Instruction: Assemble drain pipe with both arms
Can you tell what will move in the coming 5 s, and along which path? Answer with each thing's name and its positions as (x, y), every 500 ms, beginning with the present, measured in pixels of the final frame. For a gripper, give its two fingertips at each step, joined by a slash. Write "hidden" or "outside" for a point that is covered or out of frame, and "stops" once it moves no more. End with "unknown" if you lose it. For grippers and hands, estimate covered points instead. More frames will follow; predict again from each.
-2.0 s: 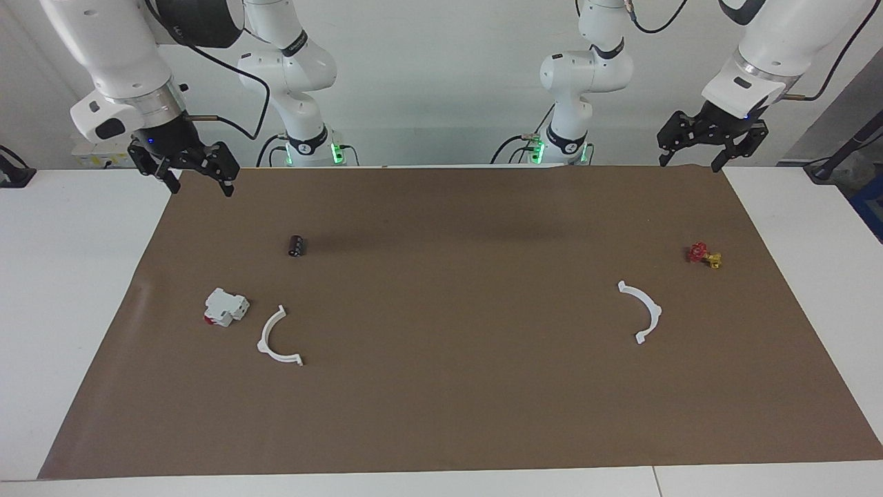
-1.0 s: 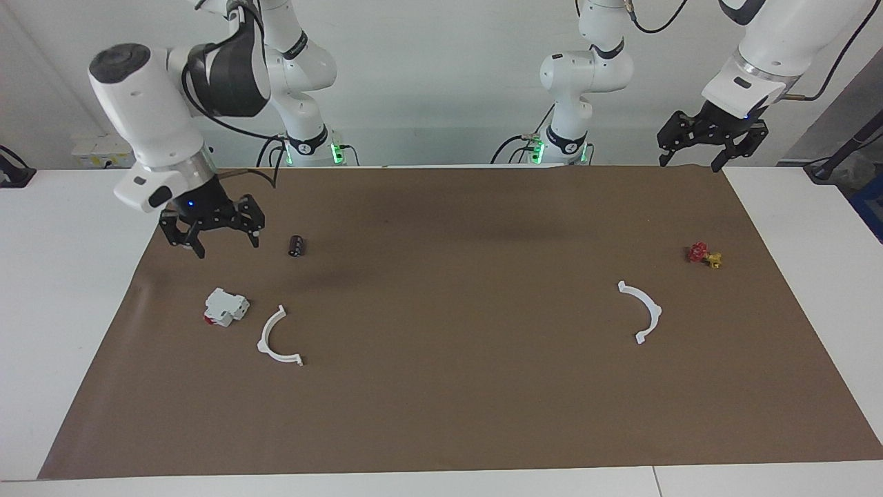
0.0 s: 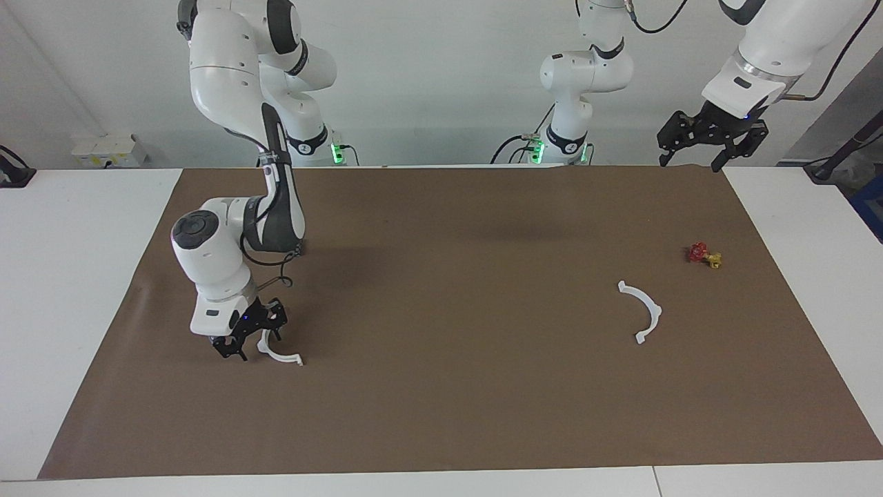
white half-ring pipe clamp: (277, 337) (277, 337) (279, 334) (337, 317) (399, 300) (439, 286) stops
robot's left gripper: (666, 162)/(715, 167) (666, 162)/(715, 167) (666, 162)/(715, 167) (666, 162)/(715, 167) (666, 162)/(715, 167) (666, 162)/(715, 167) (664, 162)/(712, 167) (672, 170)/(720, 173) (663, 217)/(709, 220) (648, 271)/(690, 273) (645, 301)/(683, 302)
robot's right gripper: (244, 358)/(276, 339) (253, 355)/(271, 345) (258, 354)/(267, 349) (312, 328)/(321, 324) (382, 302)/(391, 301) (421, 289)/(430, 288) (422, 291)/(431, 290) (422, 292)/(430, 291) (423, 292)/(431, 291) (418, 292)/(433, 290) (397, 289)/(436, 287)

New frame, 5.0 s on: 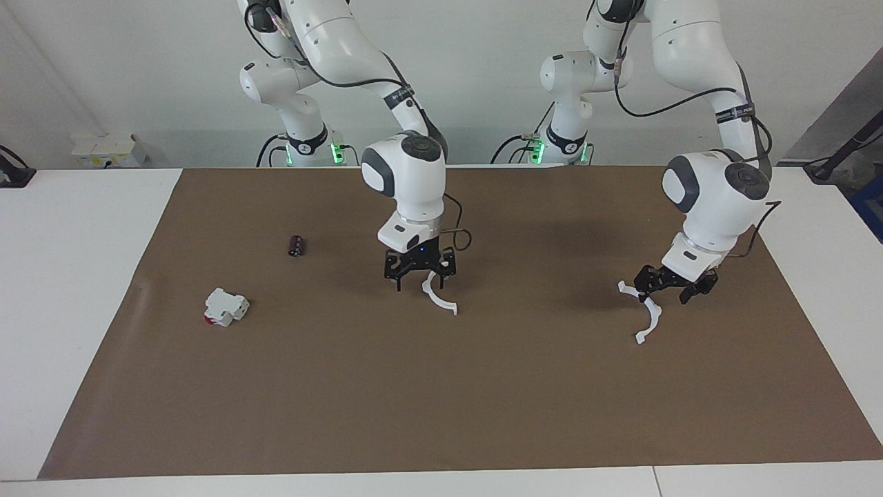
white half-ring pipe clamp: (643, 311) (643, 311) (644, 309) (646, 305) (586, 297) (521, 290) (492, 286) (476, 286) (468, 285) stops
robot's left gripper: (645, 301)/(683, 302) (647, 316)/(680, 316) (647, 315)/(671, 315) (658, 310)/(666, 310) (598, 301)/(607, 301) (530, 292)/(539, 291) (493, 290)/(501, 289) (480, 290)/(488, 290) (476, 290)/(484, 290) (475, 289)/(482, 289) (468, 287)/(485, 288)
robot's right gripper: (398, 289)/(437, 287) (306, 259)/(352, 264) (207, 215)/(257, 217) (175, 174)/(225, 178) stops

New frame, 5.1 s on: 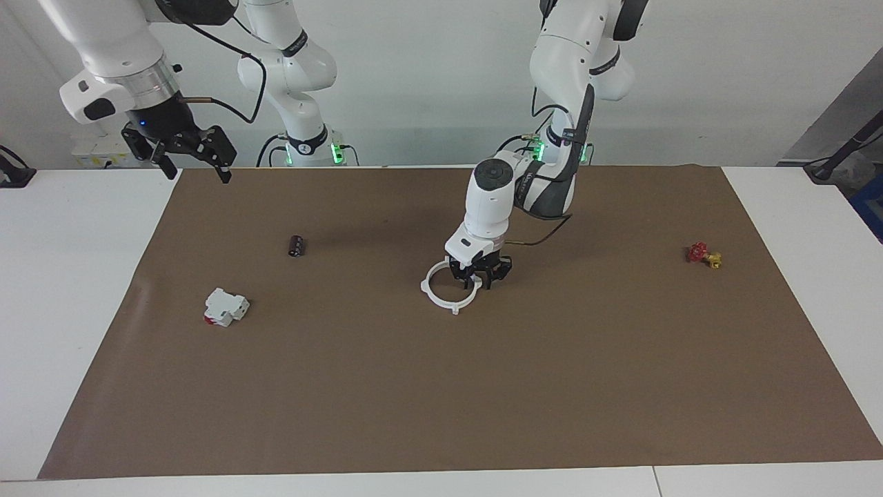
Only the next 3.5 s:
robot's left gripper: (466, 287)/(487, 287) (465, 285)/(501, 284) (530, 259)/(570, 257) (575, 250)/(616, 251) (614, 239)/(655, 242) (662, 214)/(707, 218) (689, 185)/(738, 189) (681, 183)/(727, 183)

